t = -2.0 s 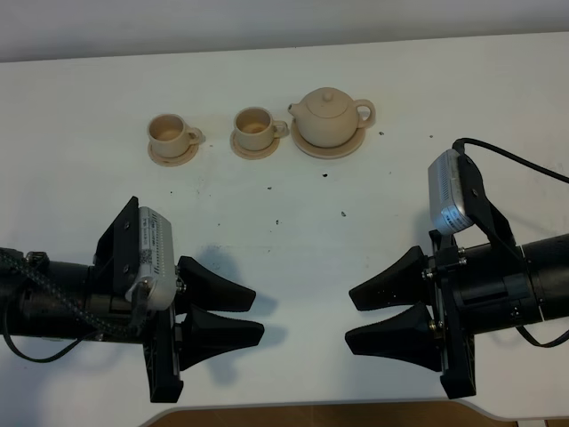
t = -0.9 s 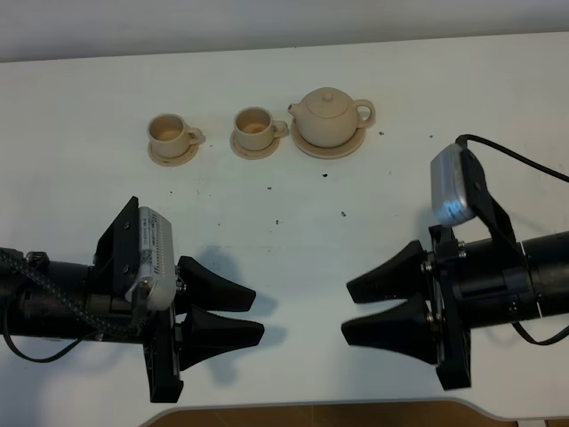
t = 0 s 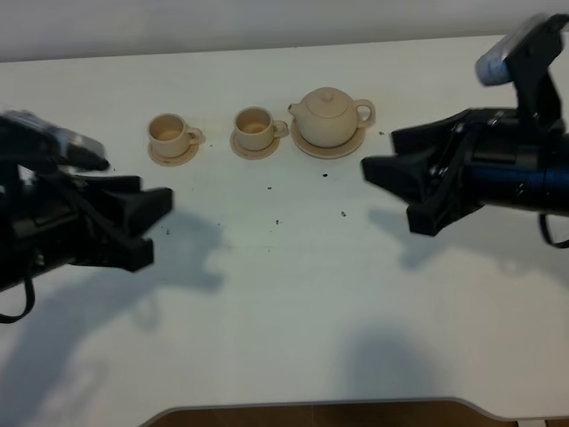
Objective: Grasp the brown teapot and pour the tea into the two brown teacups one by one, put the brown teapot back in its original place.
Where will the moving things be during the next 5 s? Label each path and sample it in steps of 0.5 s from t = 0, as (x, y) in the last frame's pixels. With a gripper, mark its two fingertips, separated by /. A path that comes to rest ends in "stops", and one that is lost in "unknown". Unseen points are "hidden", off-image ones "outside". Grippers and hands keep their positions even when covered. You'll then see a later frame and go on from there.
right gripper: (393, 141)/(363, 168) (442, 118)/(404, 144) (452, 125)/(413, 149) (450, 135)/(411, 159) (447, 140)/(409, 164) (446, 141)/(408, 166) (439, 142)/(402, 166) (430, 143)/(394, 166) (421, 143)/(387, 165) (363, 103)/(339, 130) (365, 90)/(353, 118)

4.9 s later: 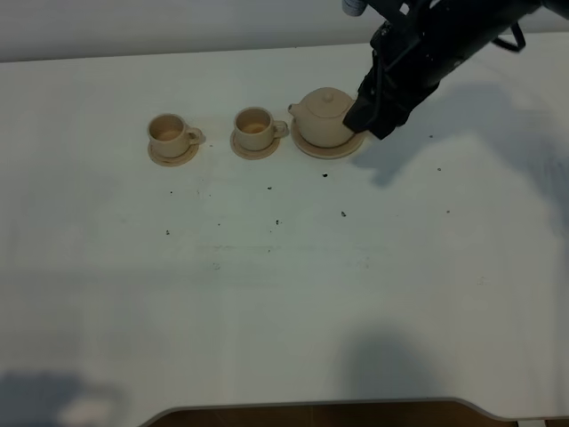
right gripper: (360, 96)/(347, 125) (371, 75)/(364, 104) (350, 70)/(353, 103) (351, 84)/(355, 113) (355, 85)/(358, 112) (359, 87)/(363, 115) (357, 93)/(363, 121) (363, 103)/(368, 131) (369, 113)/(373, 141) (366, 122)/(365, 148) (370, 125)/(371, 147)

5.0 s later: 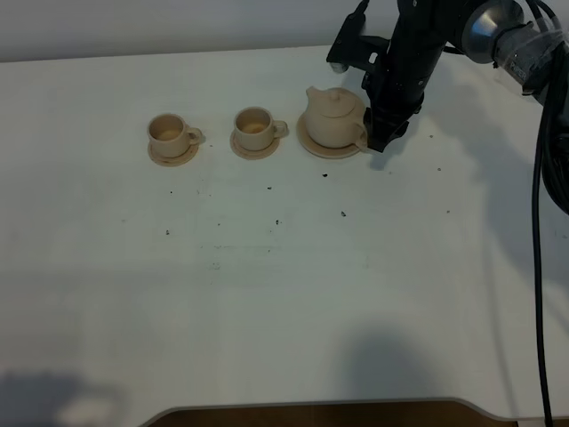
right gripper: (370, 125)/(371, 147) (362, 102)/(362, 127) (355, 102)/(354, 127) (355, 106)/(354, 131) (355, 107)/(354, 132) (356, 109)/(354, 133) (357, 112)/(355, 133) (361, 121)/(357, 133) (360, 122)/(357, 133) (359, 117)/(353, 126) (359, 115)/(349, 122)

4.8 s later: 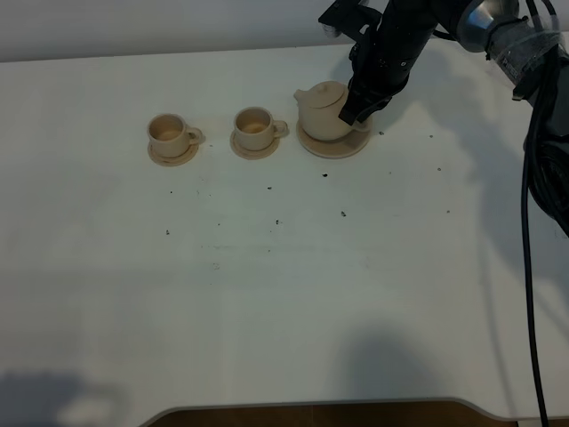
right gripper: (357, 112)/(350, 121) (363, 120)/(348, 123) (362, 125)/(339, 117) (361, 128)/(336, 118) (358, 140)/(332, 129) (354, 146)/(328, 134) (346, 150)/(329, 135) (350, 139)/(332, 127) (353, 135)/(333, 125) (355, 135)/(335, 128) (357, 135)/(336, 131)

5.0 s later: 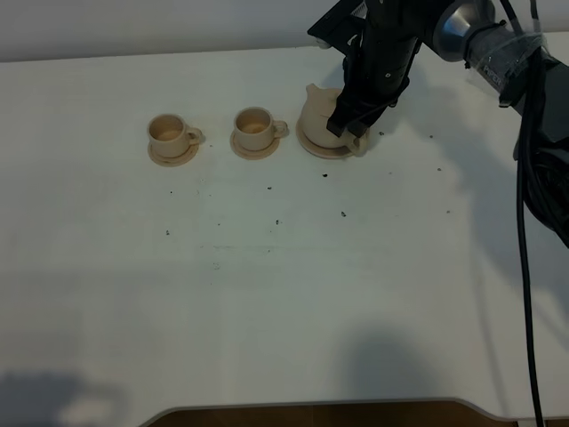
brown teapot: (331, 118) (331, 118) (331, 118) (331, 118) (331, 117) (328, 115) (325, 114) (313, 100) (295, 98) stops
right gripper: (357, 134)/(336, 131) (354, 140)/(333, 136) (355, 140)/(333, 137) (357, 138)/(335, 138) (358, 135)/(336, 136) (356, 132)/(334, 133) (355, 128)/(333, 129) (347, 115)/(327, 119) (335, 109)/(319, 118) (333, 105)/(322, 116) (333, 98)/(323, 110)

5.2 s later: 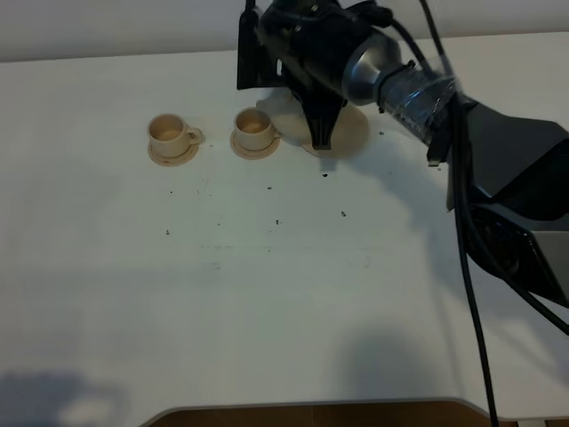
brown teapot: (294, 104) (292, 102) (289, 98) (287, 94) (286, 90) (285, 88) (284, 87) (283, 86) (282, 84) (279, 77) (280, 77)
right gripper: (331, 96)/(322, 109) (327, 90)/(319, 102) (323, 84)/(316, 96) (320, 79)/(314, 91) (319, 74)/(313, 87) (316, 70)/(311, 83) (314, 67)/(310, 80) (312, 64)/(308, 76) (310, 61)/(306, 74) (307, 55)/(302, 67) (308, 54)/(303, 67)

